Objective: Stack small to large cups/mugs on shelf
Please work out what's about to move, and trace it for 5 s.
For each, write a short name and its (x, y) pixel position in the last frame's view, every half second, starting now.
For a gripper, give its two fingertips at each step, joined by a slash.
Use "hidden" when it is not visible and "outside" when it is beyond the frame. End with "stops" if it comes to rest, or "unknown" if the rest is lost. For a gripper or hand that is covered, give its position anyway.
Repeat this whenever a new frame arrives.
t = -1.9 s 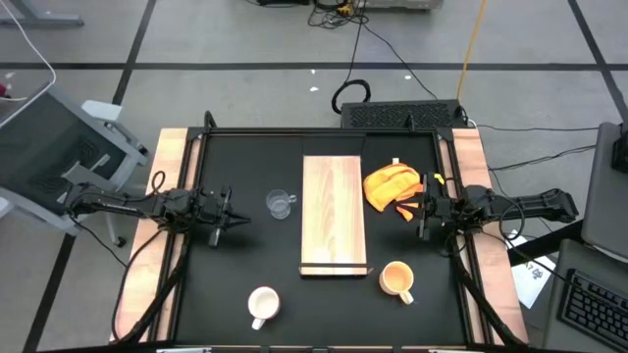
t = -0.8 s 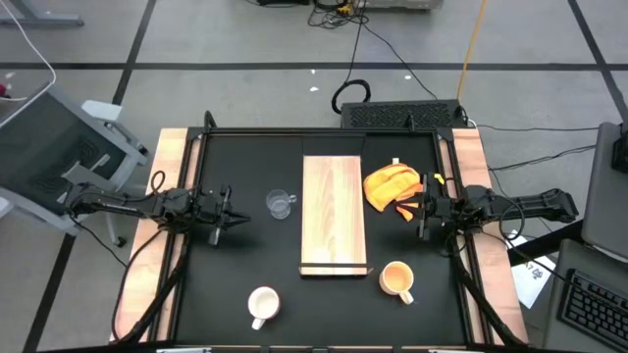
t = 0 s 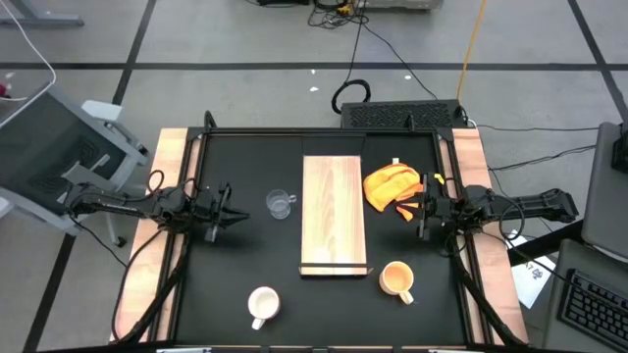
left gripper: (249, 217)/(249, 215) (243, 224)/(243, 222) (240, 231)/(240, 229) (253, 239)/(253, 237) (267, 249)/(267, 247) (265, 267)/(266, 266) (263, 280)/(265, 277) (263, 291)/(268, 284) (264, 301)/(271, 292) (264, 303)/(271, 296) (260, 298)/(269, 295)

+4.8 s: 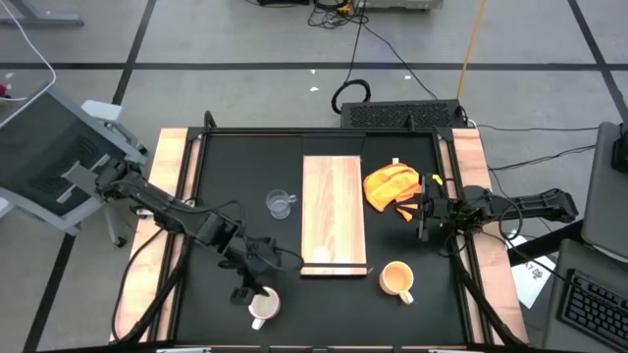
white ceramic mug: (263, 305) (263, 305) (263, 305) (263, 305) (263, 305) (263, 305) (265, 303) (265, 295) (259, 279) (263, 265) (270, 248)
left gripper: (261, 298)/(269, 295) (260, 298)/(269, 294) (258, 298)/(269, 294) (257, 298)/(269, 293) (256, 299)/(269, 293) (257, 298)/(267, 295) (260, 296)/(266, 293) (260, 287)/(263, 284) (255, 268)/(258, 265) (259, 251)/(262, 248) (267, 234)/(270, 231)

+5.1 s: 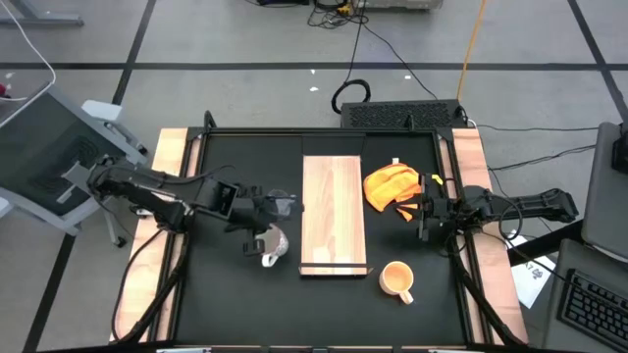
white ceramic mug: (272, 244) (287, 227) (302, 210) (315, 199) (321, 212) (324, 222) (328, 230) (330, 239) stops
left gripper: (269, 230)/(272, 227) (285, 215)/(288, 212) (302, 199)/(305, 197) (316, 189)/(318, 187) (319, 203)/(321, 200) (322, 213)/(325, 211) (324, 221)/(327, 219) (325, 230)/(328, 228) (327, 233)/(330, 231) stops

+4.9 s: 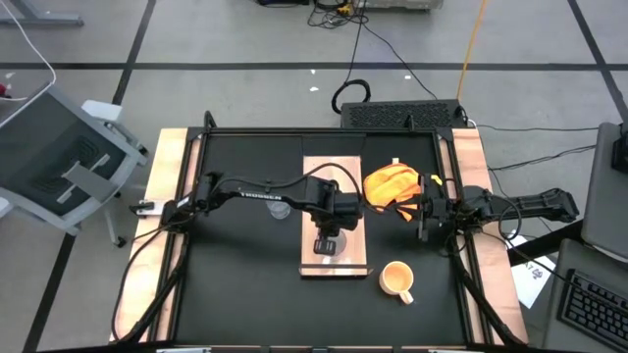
left gripper: (327, 235)/(330, 233) (328, 236)/(331, 234) (329, 236)/(332, 232) (330, 237)/(333, 229) (327, 236)/(330, 225) (319, 229)/(322, 219) (311, 223)/(314, 213) (296, 206)/(299, 197) (282, 201)/(284, 193) (275, 190)/(276, 184) (272, 202)/(272, 198)

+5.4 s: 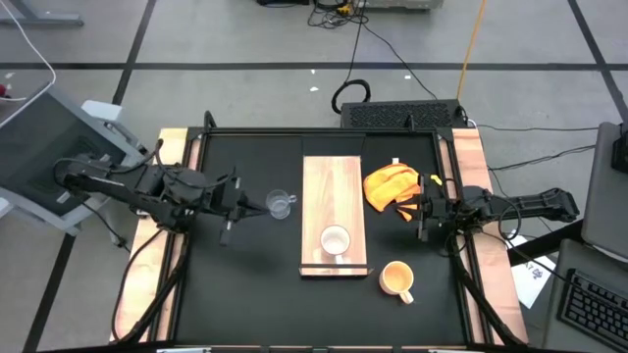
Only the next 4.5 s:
left gripper: (270, 212)/(270, 209) (280, 202)/(280, 200) (267, 199)/(267, 197) (257, 198)/(257, 196) (259, 205)/(259, 203) (258, 215)/(258, 213) (253, 215)/(253, 213) (250, 214)/(250, 212) (249, 224)/(249, 222) (251, 224)/(251, 222)

